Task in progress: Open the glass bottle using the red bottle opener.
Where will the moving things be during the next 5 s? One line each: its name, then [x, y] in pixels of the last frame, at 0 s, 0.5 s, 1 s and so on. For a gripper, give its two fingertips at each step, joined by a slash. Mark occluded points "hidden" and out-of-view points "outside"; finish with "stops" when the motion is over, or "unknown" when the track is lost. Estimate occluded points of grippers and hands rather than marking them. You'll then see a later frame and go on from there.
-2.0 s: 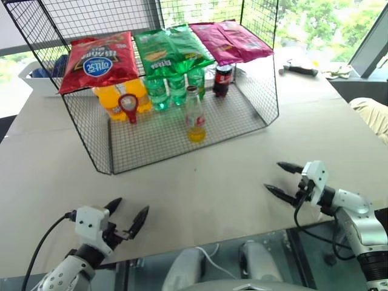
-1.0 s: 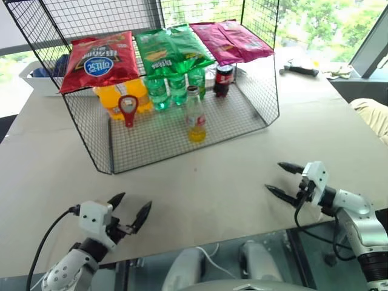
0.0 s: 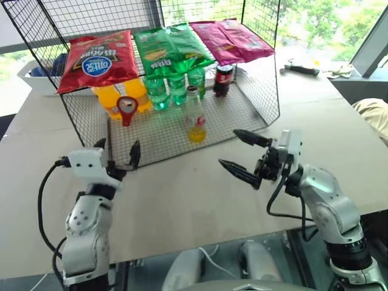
red bottle opener: [127, 110] [136, 106] [134, 105] [132, 105] [130, 106] [128, 101] [130, 105] [163, 118] [193, 127] [206, 145] [206, 148]
left gripper: [105, 138]/[138, 140] [101, 104]/[136, 105] [121, 105]/[153, 107] [126, 103]/[142, 104] [130, 102]/[135, 102] [129, 99]/[133, 98] [133, 103]/[138, 102] [169, 116]/[172, 116] [198, 124]/[202, 124] [213, 143]/[216, 144] [214, 146]/[218, 147]
right gripper: [233, 130]/[218, 160] [226, 126]/[212, 158] [224, 122]/[209, 154] [223, 122]/[208, 154] [222, 121]/[207, 152] [220, 118]/[205, 152] [222, 119]/[206, 152] [224, 123]/[207, 150] [216, 150]/[202, 167] [218, 160]/[207, 181] [212, 169]/[209, 173]

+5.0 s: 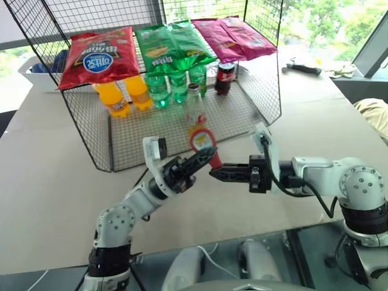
red bottle opener: [206, 148] [206, 148] [215, 143] [262, 118] [271, 110] [269, 105] [265, 101] [258, 97] [252, 92] [256, 88] [256, 88]
glass bottle with yellow drink: [196, 114] [196, 114] [196, 114] [196, 114] [196, 114] [196, 114] [197, 116] [199, 120] [201, 123] [202, 133] [202, 140]
red metal bottle cap: [193, 86] [193, 86] [193, 86] [193, 86] [194, 86] [193, 86] [194, 87] [195, 91] [196, 94] [201, 105] [200, 113]
left gripper: [214, 146]/[218, 147] [214, 147]/[218, 148] [207, 145]/[215, 147] [182, 154]/[199, 159] [172, 141]/[192, 148] [179, 121]/[199, 132] [186, 109]/[207, 123] [192, 111]/[213, 122] [198, 113]/[219, 121] [199, 121]/[222, 133] [199, 128]/[221, 140]
right gripper: [212, 169]/[209, 173] [212, 170]/[209, 174] [218, 165]/[215, 169] [258, 136]/[255, 138] [265, 128]/[262, 129] [264, 124]/[261, 125] [261, 120]/[258, 121] [256, 115]/[253, 117] [252, 110]/[248, 112] [255, 106]/[252, 109] [255, 106]/[251, 109]

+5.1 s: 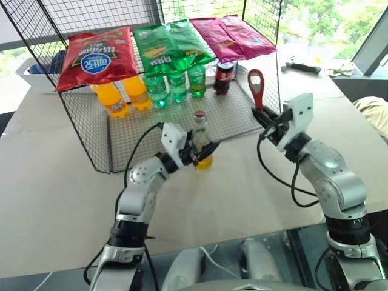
red bottle opener: [256, 88] [255, 88] [242, 95] [227, 102] [213, 113] [207, 124] [203, 124] [203, 120] [204, 113] [217, 103] [226, 102]
red metal bottle cap: [200, 115] [199, 123] [199, 120] [199, 122] [199, 122] [197, 122] [195, 122] [192, 126] [188, 131] hidden hidden
left gripper: [199, 129]/[221, 141] [197, 119]/[223, 137] [197, 118]/[221, 133] [199, 120]/[219, 131] [198, 121]/[218, 131] [196, 122]/[216, 132] [194, 122]/[215, 132] [196, 122]/[217, 130] [198, 121]/[218, 129] [199, 120]/[218, 129] [199, 121]/[219, 132]
right gripper: [255, 106]/[251, 109] [253, 107]/[250, 109] [244, 112]/[240, 114] [232, 118]/[228, 121] [223, 119]/[220, 123] [219, 123]/[217, 128] [215, 122]/[213, 126] [216, 111]/[215, 116] [219, 98]/[218, 103] [231, 92]/[230, 97] [235, 105]/[231, 109]

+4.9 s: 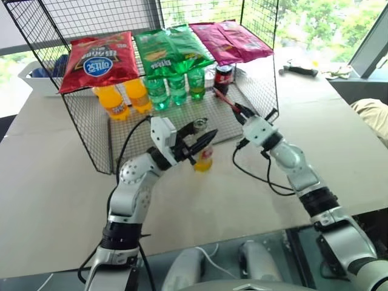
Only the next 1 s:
red bottle opener: [226, 101] [225, 106] [234, 122]
left gripper: [199, 120]/[218, 129] [198, 127]/[222, 145] [193, 135]/[214, 152]
right gripper: [235, 103]/[232, 108] [233, 110]/[229, 115] [239, 133]/[236, 136]

